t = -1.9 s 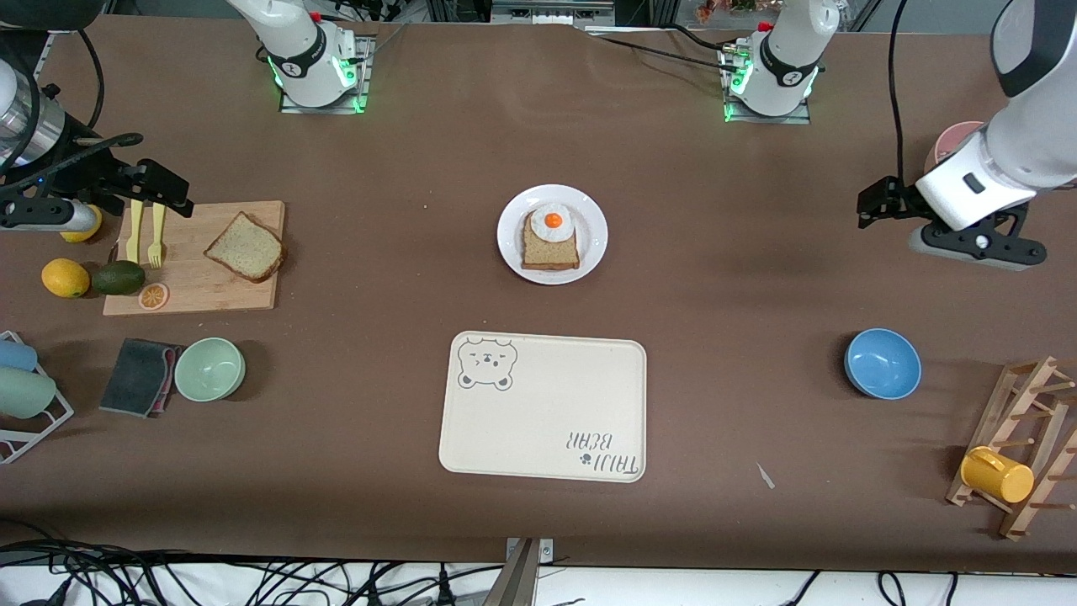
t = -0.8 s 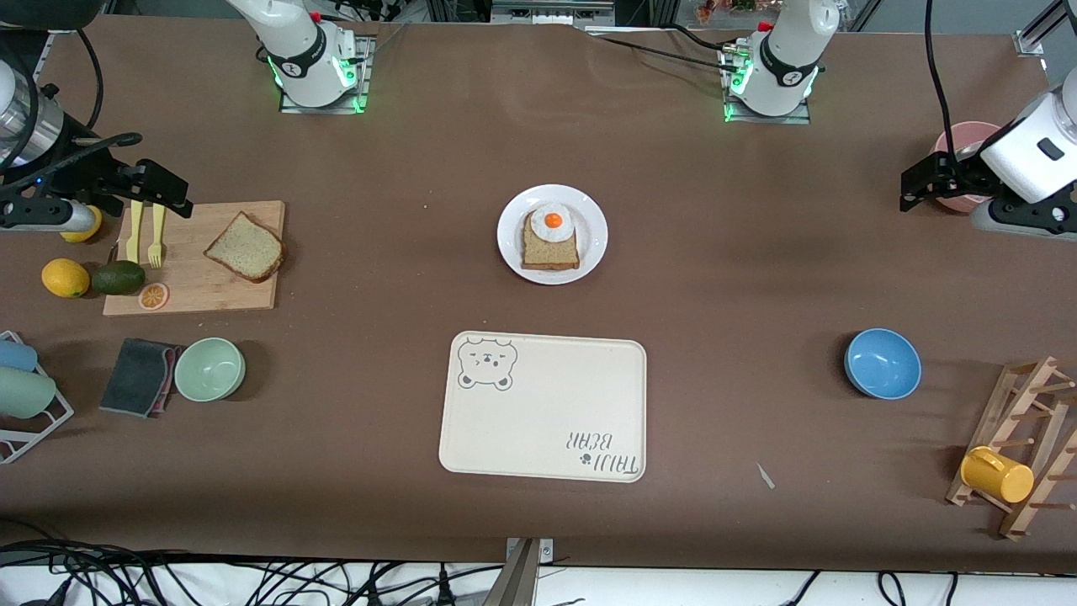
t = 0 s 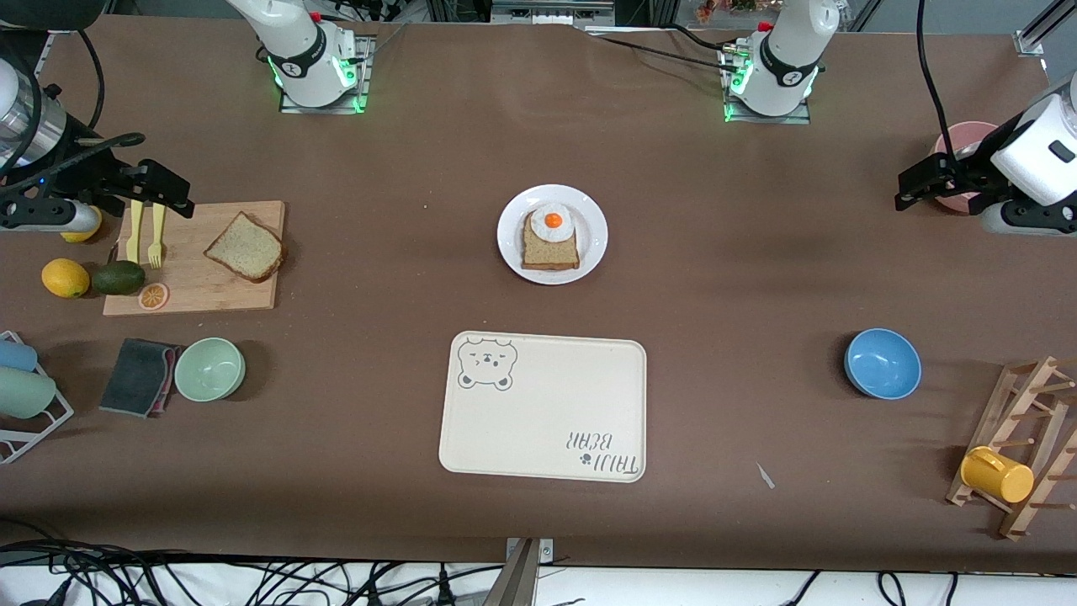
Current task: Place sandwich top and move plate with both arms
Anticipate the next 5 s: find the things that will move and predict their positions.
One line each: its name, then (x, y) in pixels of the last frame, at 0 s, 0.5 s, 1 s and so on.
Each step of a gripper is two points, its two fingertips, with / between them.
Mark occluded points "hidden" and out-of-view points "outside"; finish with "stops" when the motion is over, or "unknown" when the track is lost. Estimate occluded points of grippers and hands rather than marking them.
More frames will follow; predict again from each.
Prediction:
robot's right gripper: (125, 211)/(188, 212) (142, 218)/(206, 219) (189, 250)/(247, 251) (231, 246)/(278, 252) (241, 250)/(282, 259) (250, 254)/(288, 263) (250, 258)/(280, 265) (264, 261)/(273, 263) (262, 256)/(265, 257) (336, 227)/(338, 227) (475, 194)/(477, 194)

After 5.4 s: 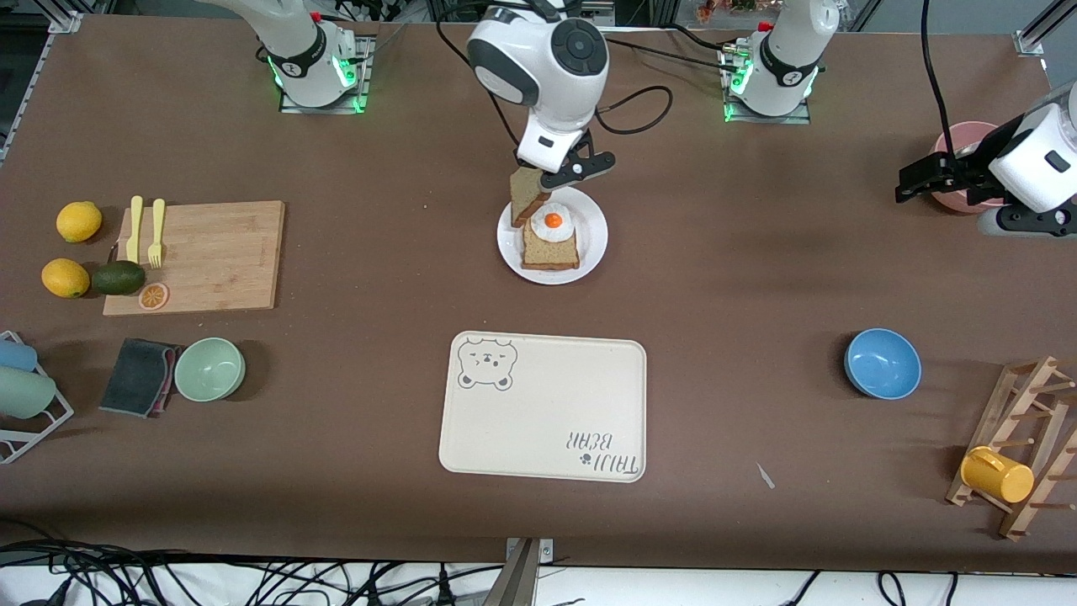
plain bread slice: (528, 195) (534, 211) (540, 227) (553, 232) (567, 235) stops
robot's left gripper: (899, 195)/(965, 198) (899, 196)/(964, 198) (899, 196)/(964, 199) (899, 196)/(964, 199) (898, 196)/(964, 199) (893, 201)/(957, 204) (852, 249)/(909, 253) (773, 274)/(822, 281) (721, 273)/(764, 278) (682, 271)/(719, 273) (639, 266)/(672, 265)
robot's right gripper: (542, 168)/(544, 167) (559, 184)/(561, 184) (549, 208)/(564, 205) (508, 231)/(559, 228) (448, 240)/(503, 236) (341, 263)/(399, 253) (254, 264)/(314, 260) (162, 218)/(227, 224) (133, 189)/(199, 198) (74, 188)/(140, 203) (72, 190)/(136, 206)

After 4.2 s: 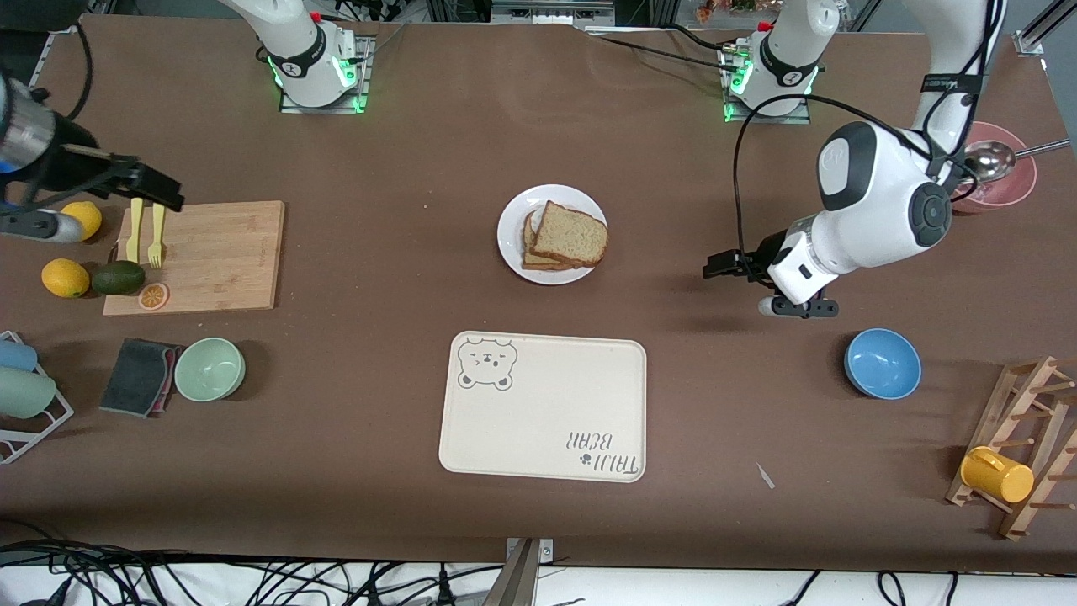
robot's left gripper: (704, 272)/(745, 276) (666, 269)/(702, 271) (632, 266)/(662, 266) (620, 262)/(644, 267) (617, 249)/(636, 259) (605, 240)/(622, 250) (590, 232)/(607, 243) (590, 234)/(605, 243) (584, 233)/(597, 239) stops
robot's right gripper: (111, 193)/(177, 204) (67, 184)/(133, 199) (75, 191)/(140, 207) (99, 198)/(164, 209) (113, 204)/(179, 213) (112, 204)/(179, 213) (109, 204)/(175, 213) stops

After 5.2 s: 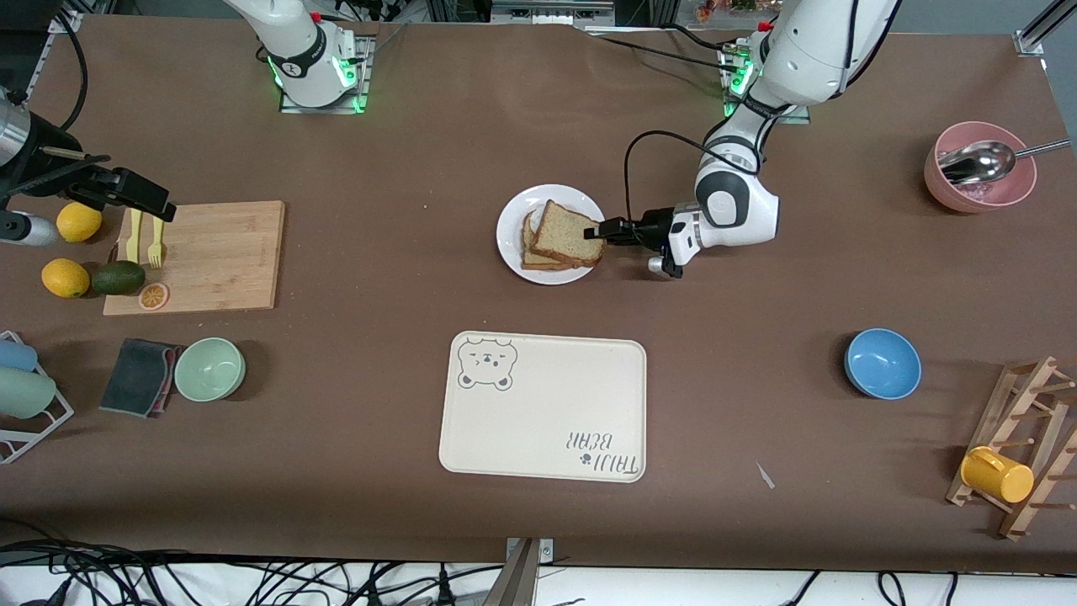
plain bread slice: (569, 234) (569, 238) (571, 243) (575, 252) (583, 283) (592, 333) (589, 367) (588, 393) stops
white plate: (552, 234) (550, 238) (550, 243) (553, 253) (558, 286) (566, 338) (564, 374) (565, 399) stops
sandwich base bread slice: (550, 242) (549, 245) (549, 251) (553, 263) (558, 295) (568, 348) (566, 382) (566, 408) stops
fried egg: (552, 222) (550, 226) (550, 231) (553, 241) (557, 273) (563, 326) (560, 361) (560, 387) stops
robot's left gripper: (584, 234)/(590, 238) (585, 235)/(589, 237) (585, 240)/(589, 242) (589, 247)/(593, 249) (597, 275)/(600, 277) (606, 326)/(609, 328) (600, 356)/(603, 357) (600, 382)/(602, 382) (598, 385)/(603, 385) (599, 385)/(607, 384) (618, 369)/(627, 369)
robot's right gripper: (107, 204)/(170, 215) (106, 203)/(169, 214) (98, 196)/(161, 206) (96, 196)/(160, 206) (121, 198)/(186, 205) (121, 215)/(185, 222) (128, 231)/(191, 238) (130, 232)/(193, 238) (130, 235)/(193, 242) (123, 238)/(186, 245) (110, 237)/(173, 244)

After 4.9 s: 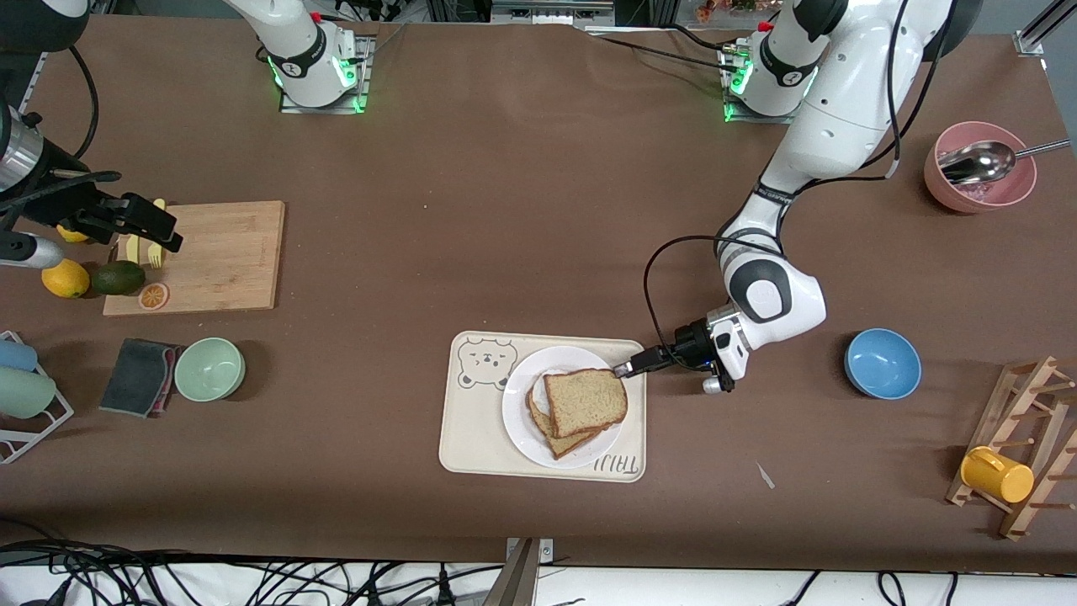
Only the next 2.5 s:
robot's left gripper: (615, 372)/(624, 372) (636, 356)/(647, 357) (682, 322)/(699, 327) (744, 295)/(778, 307) (793, 263)/(838, 273) (851, 240)/(908, 245)
robot's right gripper: (112, 237)/(175, 245) (101, 236)/(164, 245) (89, 235)/(152, 244) (79, 233)/(143, 243) (80, 233)/(144, 241) (74, 214)/(139, 223)

